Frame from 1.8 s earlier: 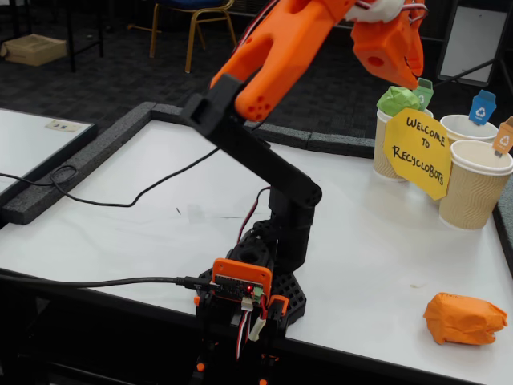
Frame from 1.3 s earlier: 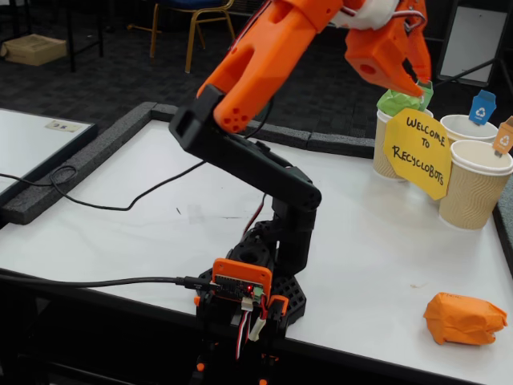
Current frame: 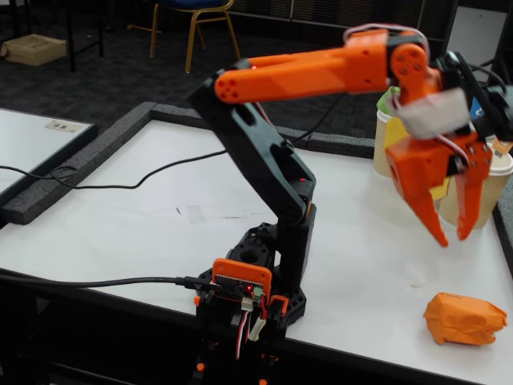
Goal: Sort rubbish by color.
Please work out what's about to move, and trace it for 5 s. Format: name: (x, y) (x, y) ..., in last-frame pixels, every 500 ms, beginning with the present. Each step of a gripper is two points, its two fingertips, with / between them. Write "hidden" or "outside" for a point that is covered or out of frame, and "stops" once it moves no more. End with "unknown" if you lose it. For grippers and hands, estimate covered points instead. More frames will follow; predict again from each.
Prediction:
crumpled orange paper: (464, 318) (464, 318) (464, 318) (464, 318) (440, 302) (451, 298) (471, 239) (483, 164) (487, 103) (480, 61) (465, 35)
gripper: (445, 244)/(446, 244) (452, 291)/(452, 291) (493, 310)/(493, 310) (488, 310)/(488, 310) (457, 324)/(454, 301) (464, 317)/(463, 313) (491, 242)/(491, 239) (507, 163)/(508, 159) (501, 112)/(502, 108) (501, 64)/(502, 60) (489, 44)/(490, 40)

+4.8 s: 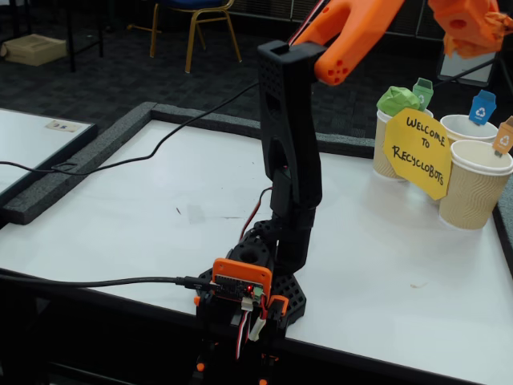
crumpled orange paper: (476, 35) (448, 35) (420, 35) (392, 34) (389, 40) (414, 50) (447, 79) (478, 105) (498, 101) (489, 145) hidden
gripper: (495, 44)/(495, 40) (477, 35)/(478, 31) (433, 16)/(434, 11) (409, 46)/(410, 41) (404, 51)/(405, 46) (429, 58)/(429, 53) (471, 95)/(472, 91) (496, 115)/(495, 111) outside outside outside

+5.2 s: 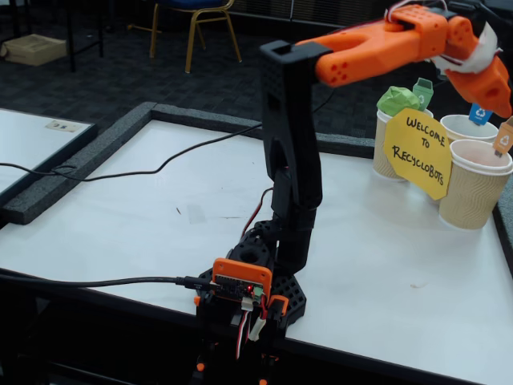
gripper: (509, 112)/(509, 112) (474, 71)/(474, 71) (430, 61)/(430, 61) (428, 85)/(428, 85) (450, 130)/(450, 130) (430, 170)/(430, 170) (409, 184)/(410, 184) (407, 168)/(407, 168) (418, 119)/(418, 119) (392, 84)/(392, 84) (361, 54)/(361, 54)

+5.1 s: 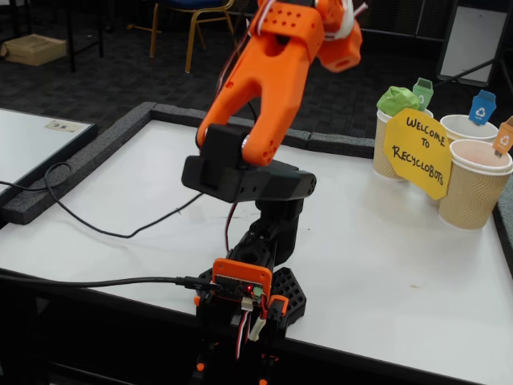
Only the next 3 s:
gripper: (360, 59)/(359, 59) (339, 118)/(339, 118) (317, 160)/(318, 160) (310, 184)/(310, 184) (303, 204)/(304, 202) stops

